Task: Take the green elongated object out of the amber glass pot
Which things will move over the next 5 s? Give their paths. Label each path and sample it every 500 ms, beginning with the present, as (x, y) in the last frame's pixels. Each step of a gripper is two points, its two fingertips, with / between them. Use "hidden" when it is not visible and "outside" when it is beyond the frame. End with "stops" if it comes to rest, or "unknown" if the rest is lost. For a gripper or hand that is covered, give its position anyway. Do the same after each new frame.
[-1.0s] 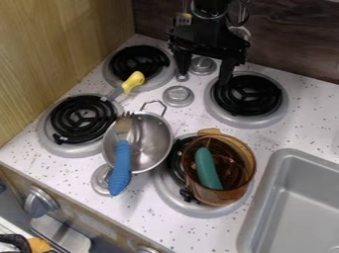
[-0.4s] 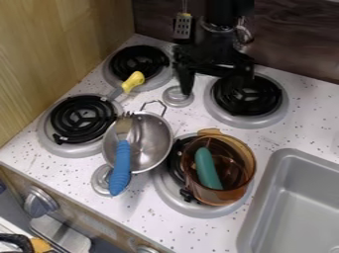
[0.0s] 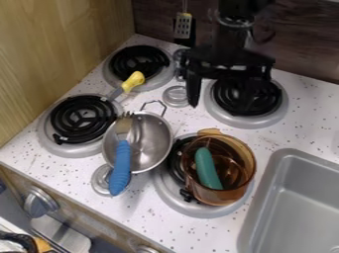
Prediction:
green toy cucumber: (208, 170) (208, 170) (208, 170) (208, 170) (211, 171) (214, 172) (216, 173) (218, 166) (225, 132) (223, 93) (222, 85)
black robot gripper: (193, 107)/(248, 108) (186, 142)/(236, 140) (190, 156)/(238, 153) (194, 165)/(239, 161) (197, 171)/(237, 168) (200, 177)/(234, 173) (202, 181)/(231, 176) (204, 174)/(230, 168) (210, 138)/(236, 134) (208, 101)/(235, 95) (208, 93)/(227, 85)

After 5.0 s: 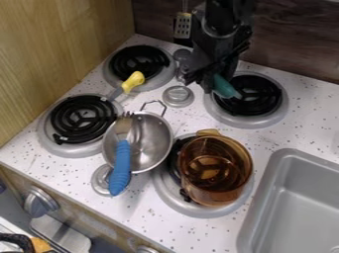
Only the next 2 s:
green toy cucumber: (222, 85) (216, 77) (208, 76) (204, 77) (199, 79)
black robot gripper: (208, 93)/(227, 85) (205, 86)/(220, 76) (199, 85)/(213, 73) (193, 85)/(214, 72) (187, 86)/(215, 71)

